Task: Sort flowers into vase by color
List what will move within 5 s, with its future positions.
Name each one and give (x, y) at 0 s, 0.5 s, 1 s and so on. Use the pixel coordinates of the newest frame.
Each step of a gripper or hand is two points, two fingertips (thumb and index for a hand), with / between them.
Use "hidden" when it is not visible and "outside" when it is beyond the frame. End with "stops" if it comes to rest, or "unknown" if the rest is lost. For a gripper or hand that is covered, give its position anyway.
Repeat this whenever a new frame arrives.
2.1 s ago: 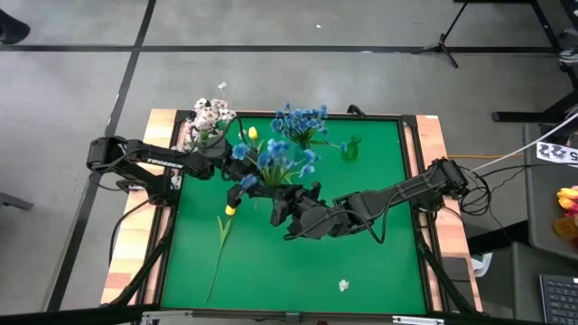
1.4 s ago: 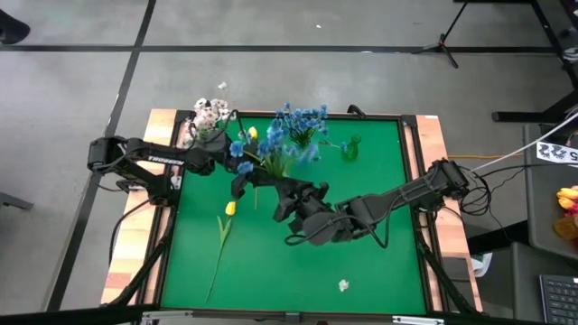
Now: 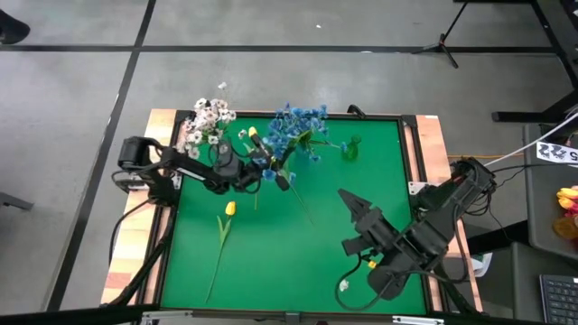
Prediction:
blue flower bunch: (280, 147) (284, 143) (287, 141) (291, 139) (302, 135) (308, 131) (305, 126) stops
human hand: outside outside outside outside outside outside outside outside (496, 69)/(501, 75) (363, 31)/(367, 38) outside
robot's left gripper: (295, 146)/(295, 147) (295, 140)/(295, 141) (298, 144)/(298, 144) (297, 141)/(297, 142) (303, 137)/(303, 138) (309, 133)/(310, 134) (307, 133)/(308, 134) (307, 137)/(307, 138) (305, 142)/(306, 143) stops

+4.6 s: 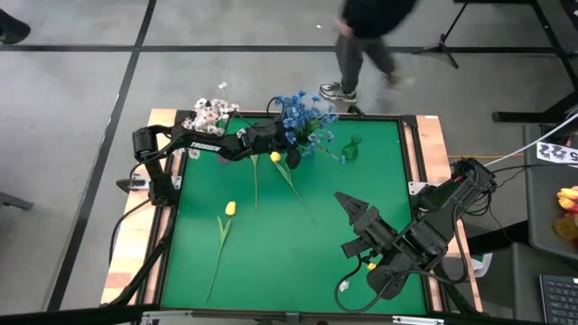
robot's left gripper: (305, 144)/(306, 145) (306, 142)/(307, 143) (308, 141)/(310, 145) (307, 139)/(312, 151) (309, 137)/(313, 150) (295, 138)/(300, 152) (282, 153)/(286, 167) (278, 208)/(272, 224) (263, 223)/(255, 242) stops
robot's right gripper: (337, 195)/(337, 193) (337, 195)/(337, 193) (337, 196)/(336, 193) (349, 188)/(351, 178) (351, 176)/(355, 165) (351, 174)/(357, 163) (351, 177)/(356, 166) (332, 205)/(337, 192) (297, 199)/(300, 187) (286, 192)/(290, 181) (290, 193)/(293, 185)

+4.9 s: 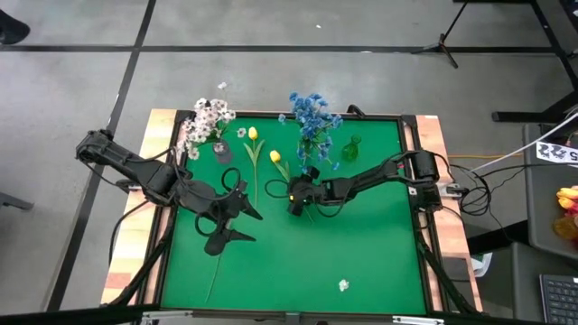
yellow tulip: (289, 181) (285, 183) (281, 185) (299, 169) (306, 186) (310, 197) (310, 197) (307, 197) (299, 197) (291, 197) (289, 194)
robot's left gripper: (261, 220)/(254, 239) (261, 220)/(254, 240) (262, 220)/(255, 240) (263, 228)/(253, 249) (266, 227)/(256, 248) (266, 230)/(257, 250) (267, 231)/(258, 251) (268, 232)/(259, 251) (270, 230)/(262, 250) (271, 230)/(262, 250) (267, 242)/(254, 262)
robot's right gripper: (289, 192)/(294, 183) (291, 192)/(291, 192) (284, 194)/(284, 194) (315, 174)/(315, 174) (344, 165)/(344, 164) (332, 194)/(335, 181) (315, 200)/(317, 187) (315, 199)/(317, 186) (312, 199)/(313, 191) (303, 197)/(303, 197) (297, 188)/(297, 186)

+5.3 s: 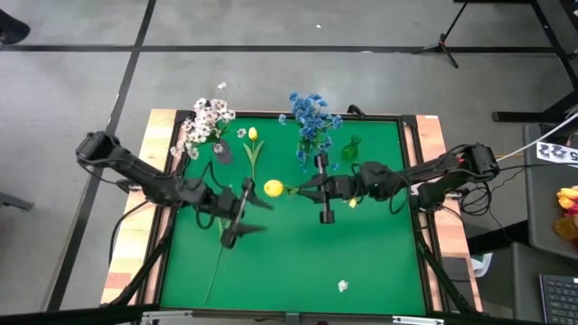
yellow tulip: (289, 190) (277, 207) (274, 211) (271, 208) (268, 205) (278, 190) (292, 172) (316, 162) (339, 153) (348, 148) (347, 144)
robot's left gripper: (273, 211)/(267, 231) (277, 191)/(273, 212) (299, 198)/(294, 220) (293, 202)/(291, 221) (292, 202)/(292, 206) (293, 190)/(293, 190) (316, 174)/(316, 174) (334, 162)/(334, 162) (357, 145)/(357, 145) (362, 138)/(362, 138) (359, 134)/(359, 134)
robot's right gripper: (294, 189)/(294, 188) (285, 203)/(285, 200) (281, 205)/(281, 202) (282, 206)/(281, 203) (281, 206)/(281, 203) (284, 198)/(284, 195) (318, 184)/(318, 173) (360, 150)/(364, 142) (373, 142)/(378, 134) (388, 135)/(393, 127) (385, 140)/(390, 132)

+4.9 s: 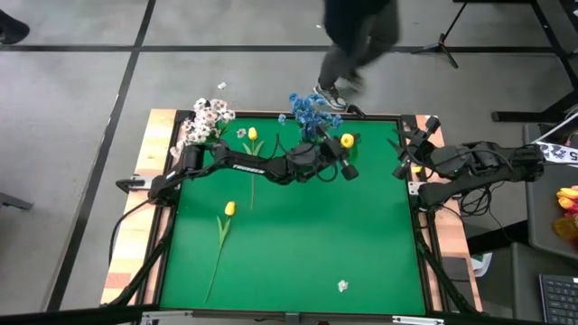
yellow tulip: (348, 145) (345, 138) (349, 144) (349, 144) (349, 144) (349, 143) (350, 142) (353, 136) (362, 123) (354, 133) (351, 136)
robot's left gripper: (360, 135)/(360, 135) (357, 129)/(358, 130) (359, 132)/(365, 143) (360, 127)/(368, 141) (360, 127)/(368, 141) (356, 127)/(362, 142) (354, 128)/(360, 143) (352, 132)/(357, 147) (353, 149)/(357, 166) (328, 182)/(328, 200) (268, 194)/(272, 211)
robot's right gripper: (385, 140)/(390, 132) (386, 140)/(391, 132) (385, 143)/(390, 135) (377, 152)/(381, 144) (363, 147)/(367, 139) (359, 146)/(361, 138) (345, 142)/(347, 135) (351, 129)/(351, 129) (356, 124)/(356, 123) (348, 134)/(350, 130) (348, 140)/(354, 128)

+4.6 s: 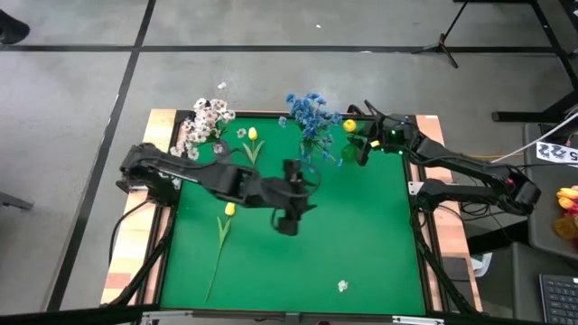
yellow tulip: (254, 161) (254, 161) (254, 161) (254, 161) (254, 161) (254, 161) (258, 162) (261, 161) (264, 157) (266, 150) (266, 142)
robot's left gripper: (317, 186)/(316, 204) (261, 197)/(268, 213) (242, 186)/(254, 191) (245, 166)/(257, 170) (249, 169)/(260, 173) (251, 172)/(260, 174) (255, 174)/(256, 174) (258, 174)/(259, 174) (261, 171)/(261, 171) (259, 165)/(259, 166) (261, 160)/(261, 160)
robot's right gripper: (347, 137)/(350, 131) (349, 139)/(355, 127) (352, 140)/(357, 128) (352, 140)/(357, 129) (352, 141)/(357, 129) (352, 141)/(357, 130) (351, 142)/(356, 131) (358, 141)/(363, 128) (373, 138)/(378, 125) (372, 141)/(377, 128) (374, 146)/(376, 132)

